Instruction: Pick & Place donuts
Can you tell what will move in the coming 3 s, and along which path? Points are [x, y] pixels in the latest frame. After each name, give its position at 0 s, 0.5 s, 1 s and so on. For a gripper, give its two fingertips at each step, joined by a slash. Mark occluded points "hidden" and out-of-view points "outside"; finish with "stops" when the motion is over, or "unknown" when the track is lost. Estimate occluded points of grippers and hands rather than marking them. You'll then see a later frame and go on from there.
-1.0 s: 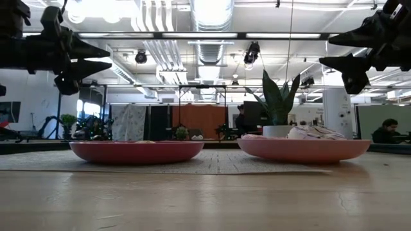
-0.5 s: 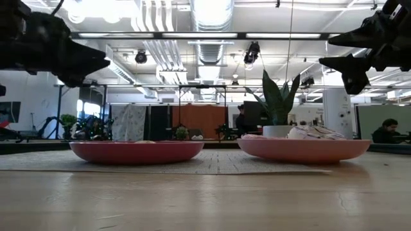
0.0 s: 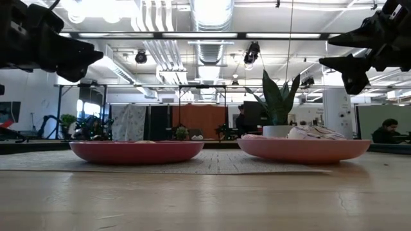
robot's right gripper: [327, 45]/[319, 62] [327, 45]/[319, 62] [330, 48]/[320, 58] [347, 47]/[330, 53] stops

